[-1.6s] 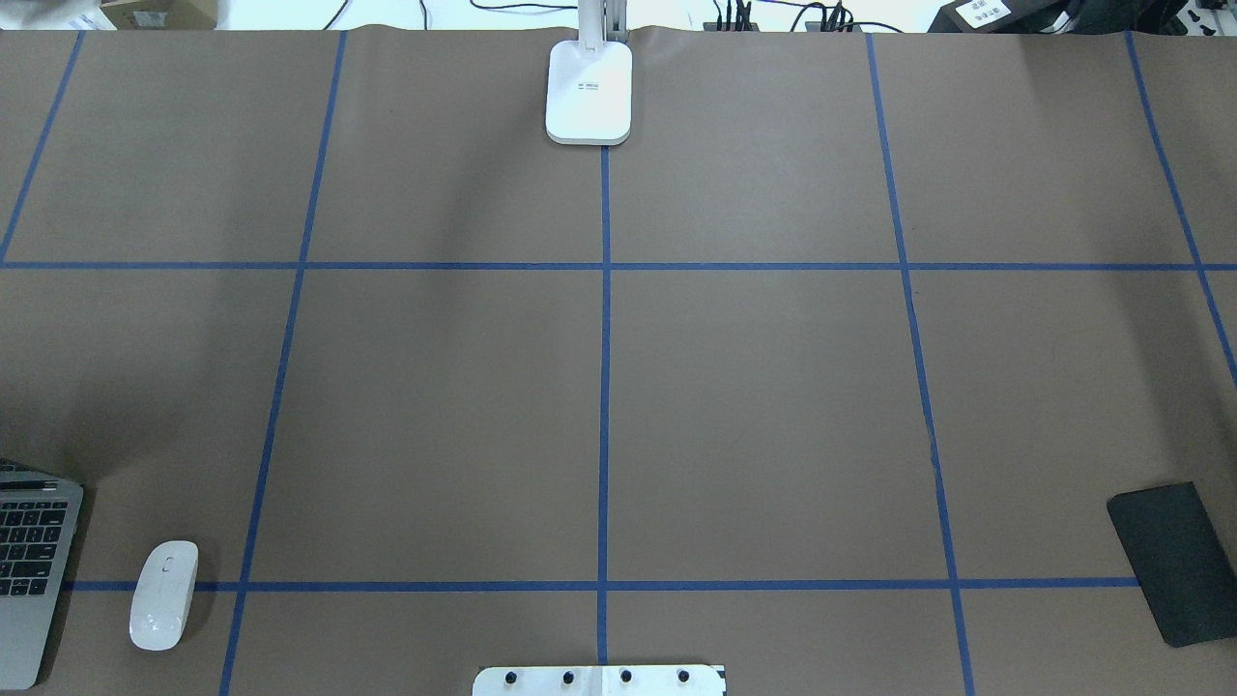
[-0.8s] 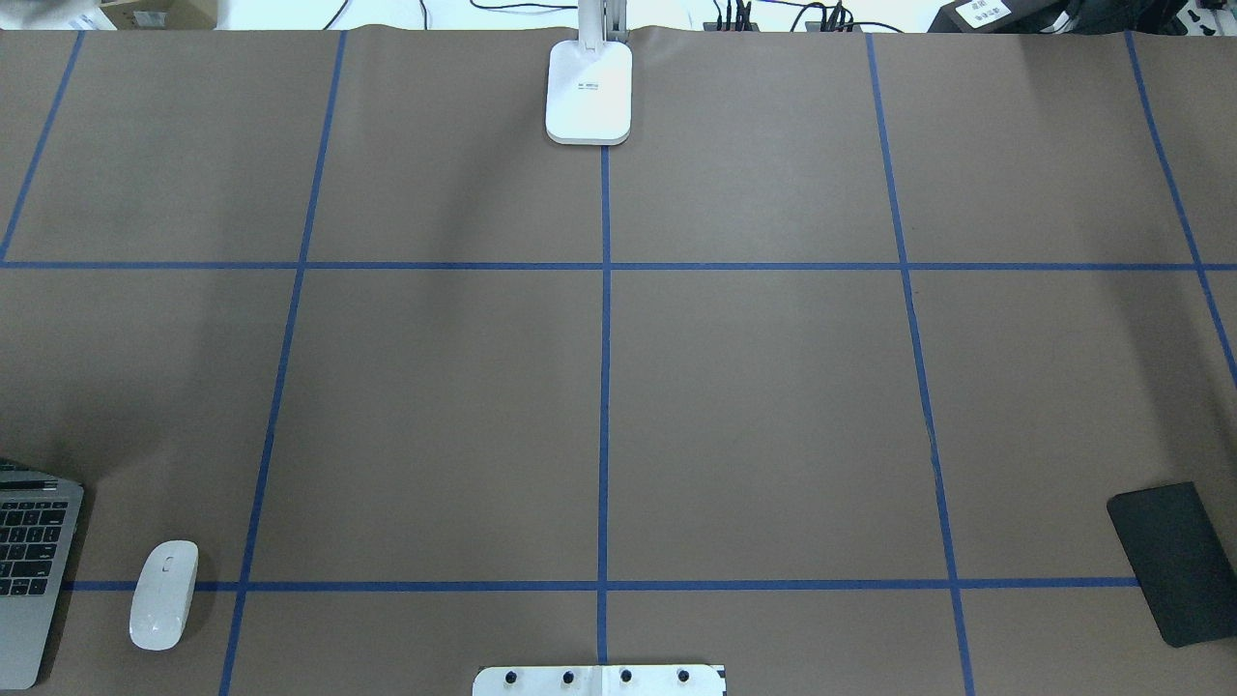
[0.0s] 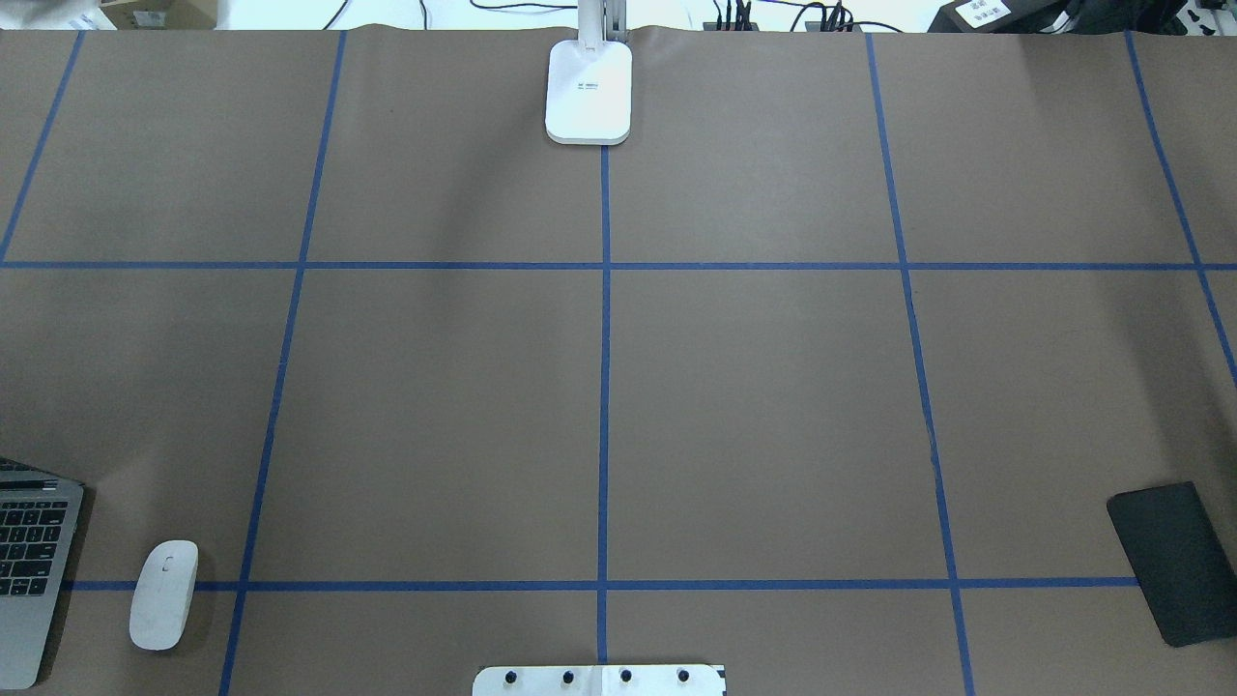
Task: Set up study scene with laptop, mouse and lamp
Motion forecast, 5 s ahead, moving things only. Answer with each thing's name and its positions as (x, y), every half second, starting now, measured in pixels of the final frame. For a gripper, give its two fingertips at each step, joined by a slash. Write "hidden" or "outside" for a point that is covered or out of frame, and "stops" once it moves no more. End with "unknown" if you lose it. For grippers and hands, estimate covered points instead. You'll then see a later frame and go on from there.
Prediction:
open gray laptop: (31, 566) (31, 566) (31, 566) (31, 566) (31, 566) (31, 566) (31, 566) (31, 566) (31, 566) (34, 556) (37, 539)

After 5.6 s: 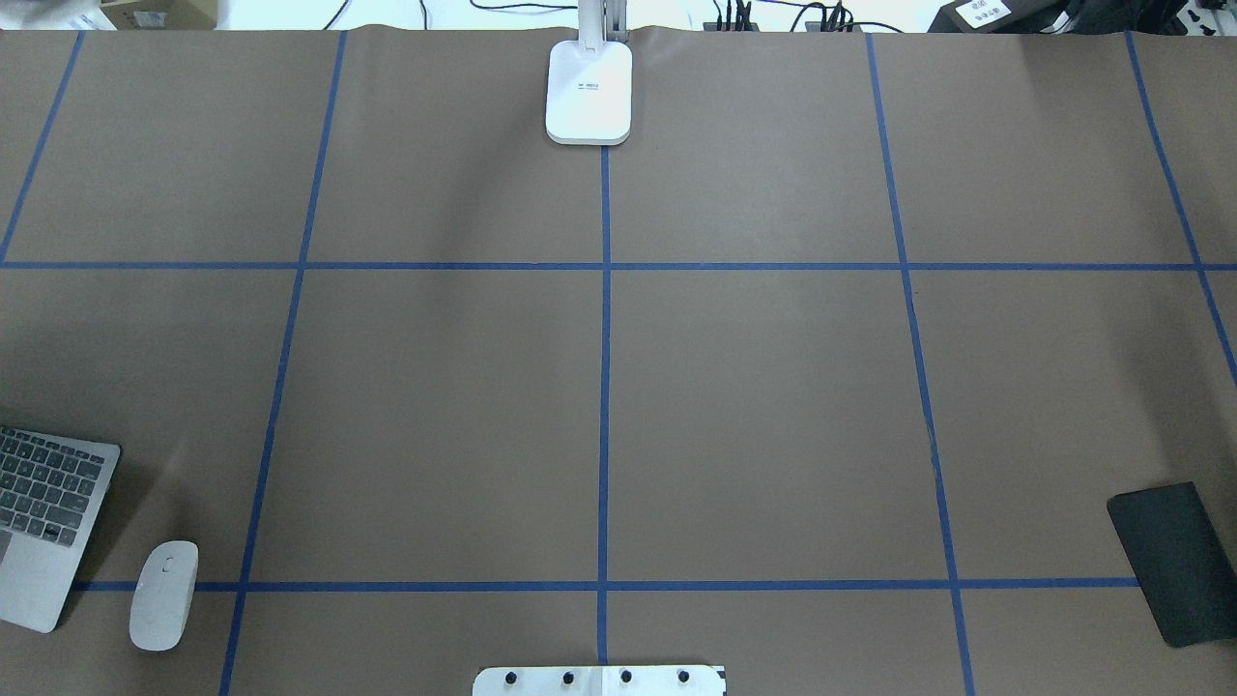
open gray laptop: (43, 518) (91, 424) (140, 330) (208, 264) (315, 260) (424, 261) (506, 268) (534, 239) (553, 215) (578, 211) (578, 212)
robot's left gripper: outside outside outside (92, 120)/(95, 115) (253, 113)/(256, 108) (384, 148)/(385, 143) (497, 162)/(498, 158) (509, 136)/(509, 131) (538, 122)/(538, 117) (565, 123)/(565, 119) (562, 129)/(562, 124)

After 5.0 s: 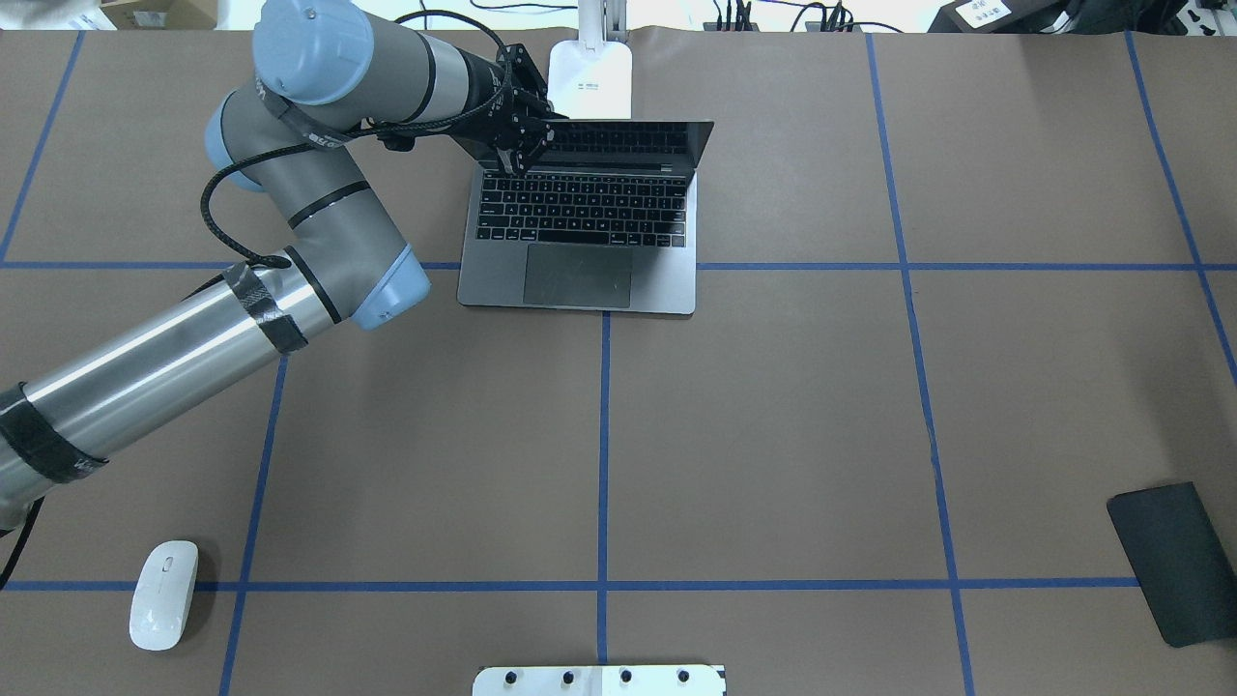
black mouse pad: (1179, 565) (1179, 565) (1179, 565) (1179, 565) (1179, 565) (1179, 565) (1179, 565) (1177, 568) (1173, 570) (1161, 557) (1158, 510)
robot's left gripper: (563, 129)/(563, 125) (556, 134)/(558, 106) (511, 171)/(520, 89) (409, 230)/(435, 152) (315, 255)/(354, 186) (276, 255)/(318, 188) (264, 264)/(308, 197) (258, 269)/(302, 203) (254, 273)/(297, 207) (249, 282)/(294, 217) (171, 273)/(218, 216)
robot's right gripper: outside outside outside outside outside (1199, 491)/outside (1173, 523)/(1219, 520) (1166, 534)/(1212, 529) (1163, 537)/(1197, 535) (1169, 530)/(1170, 530) (1176, 483)/(1177, 483)

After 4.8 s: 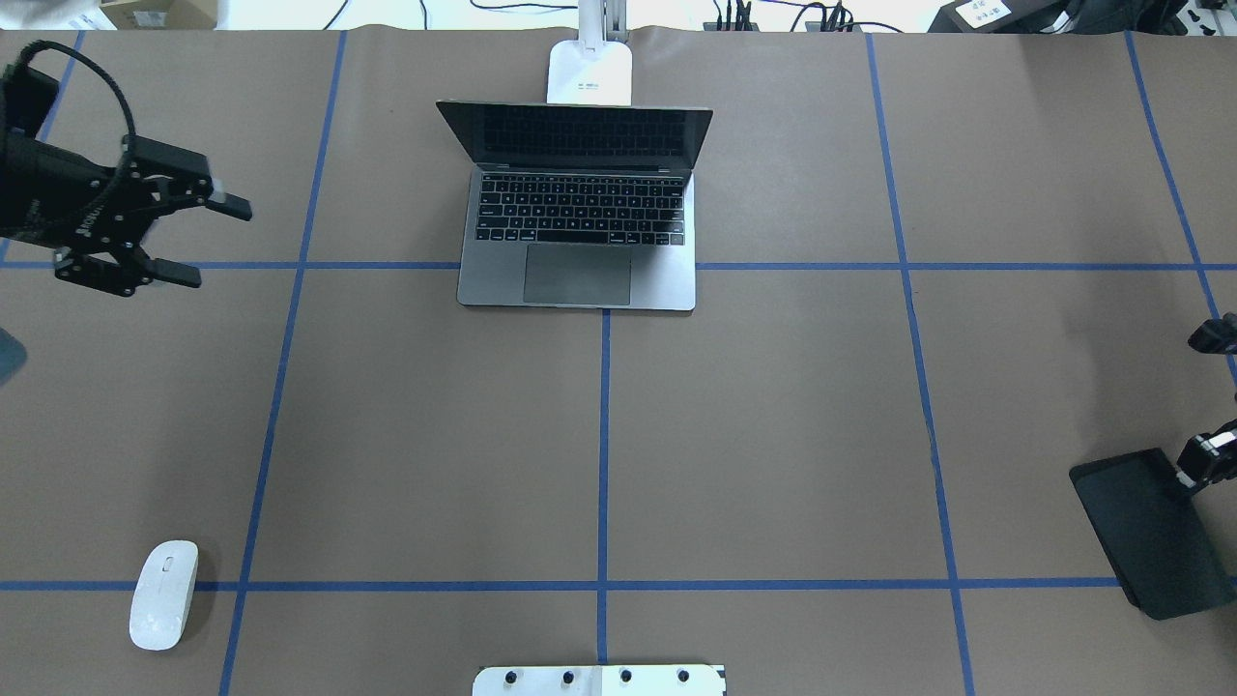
black mouse pad: (1152, 534) (1172, 462) (1181, 357) (1154, 280) (1051, 272) (947, 264) (882, 248) (840, 226) (802, 255) (791, 271) (791, 271)
robot's left gripper: (205, 277)/(251, 216) (90, 281)/(140, 239) outside/(51, 261) outside outside outside outside outside outside outside outside
robot's right gripper: (1168, 502)/(1169, 502) (1194, 434)/(1194, 434) (1203, 334)/(1204, 334) (1207, 225)/(1208, 224) (1112, 180)/(1114, 180) (974, 213)/(975, 213) (885, 209)/(886, 209) (852, 174)/(853, 174) (838, 166)/(872, 170) (819, 165)/(898, 174) (878, 207)/(956, 207)

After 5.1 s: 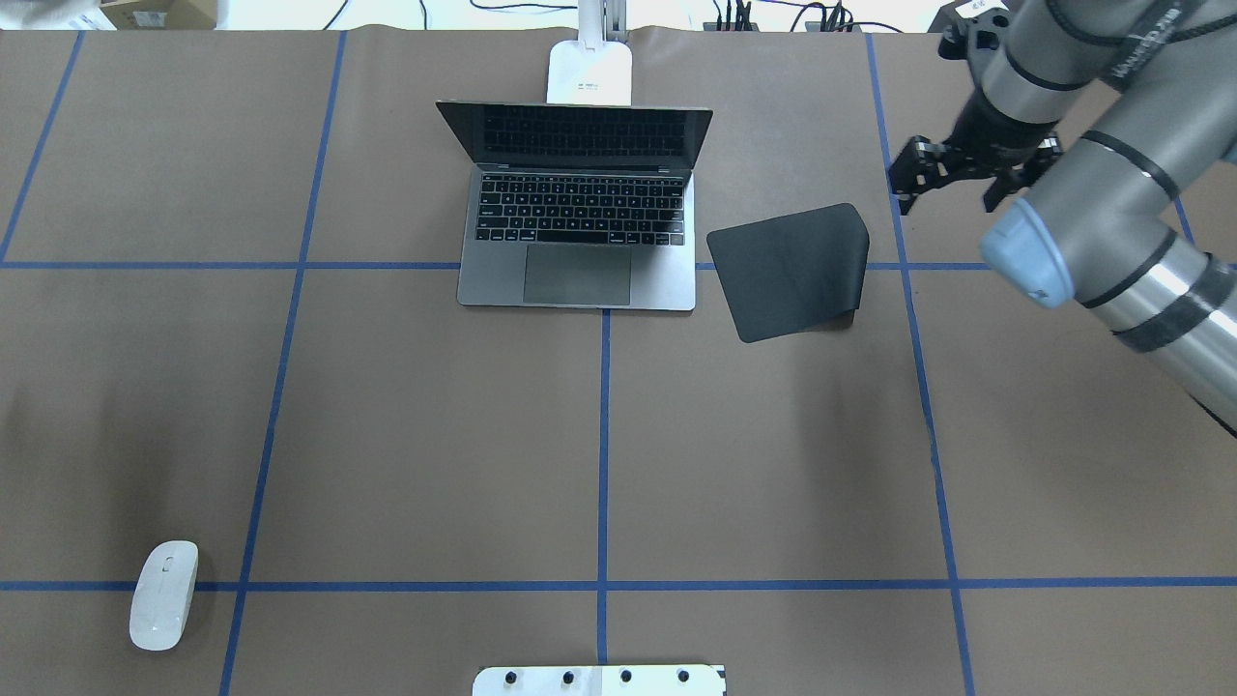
white computer mouse: (162, 595) (162, 595) (162, 595) (162, 595) (162, 595) (162, 595) (162, 595) (162, 595) (163, 595) (173, 592) (248, 563)
robot's left gripper: outside outside/(14, 330) (38, 417)/(106, 398) (106, 488)/(177, 474) (130, 539)/(202, 529) (113, 568)/(187, 560) (117, 583)/(193, 579) (121, 589)/(196, 586) (141, 589)/(191, 587) (150, 586)/(198, 584) (224, 560)/(270, 558)
robot's right gripper: (903, 213)/(981, 211) (1033, 249)/(1107, 233) (1125, 273)/(1197, 251) (1136, 279)/(1208, 257) (1137, 280)/(1209, 258) (1137, 280)/(1209, 258) (1137, 280)/(1209, 258) (1138, 281)/(1210, 259) (1139, 282)/(1211, 260) (1139, 282)/(1211, 260) (1148, 290)/(1220, 268)

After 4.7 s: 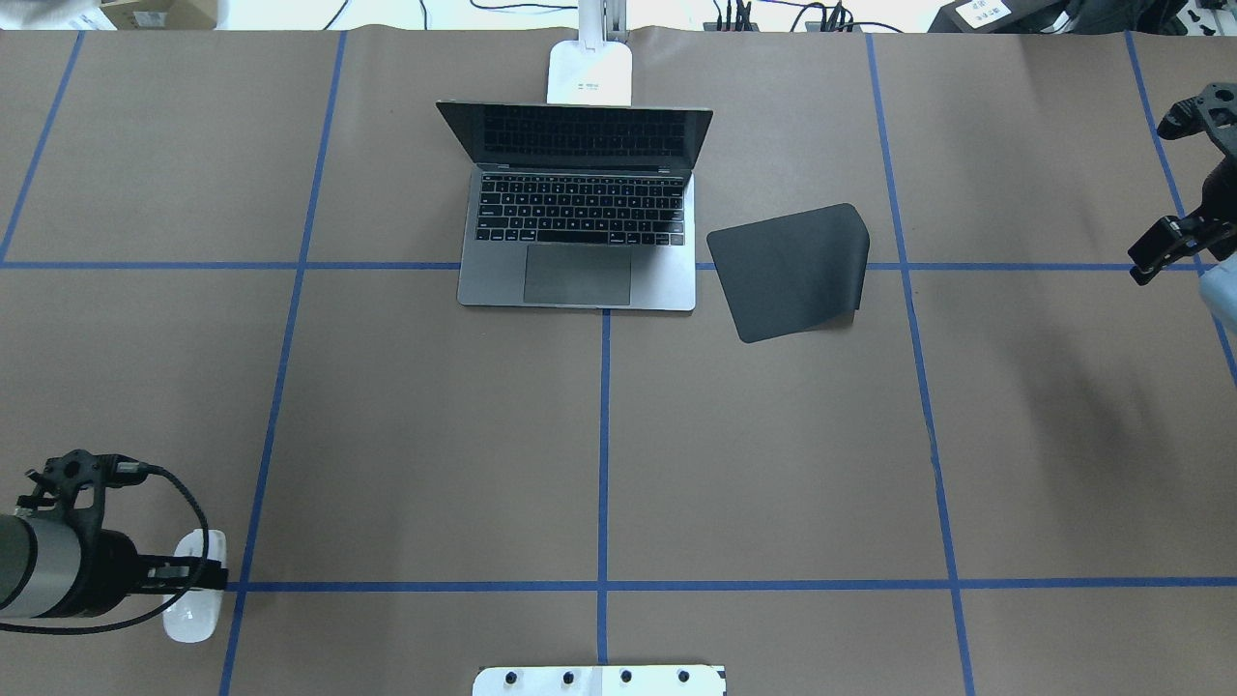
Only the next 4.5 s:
white computer mouse: (195, 586) (293, 542) (428, 478) (535, 429) (641, 380) (729, 334) (763, 304) (770, 291) stops
robot's left gripper: (172, 579)/(220, 578) (269, 538)/(314, 535) (405, 477)/(453, 470) (520, 437)/(569, 425) (624, 381)/(672, 366) (702, 334)/(748, 316) (729, 314)/(773, 296) (749, 304)/(794, 287) (763, 294)/(810, 276) (763, 287)/(820, 265)
robot's right gripper: (1140, 283)/(1212, 261) (1161, 294)/(1232, 272) (1235, 285)/outside outside outside outside outside stops

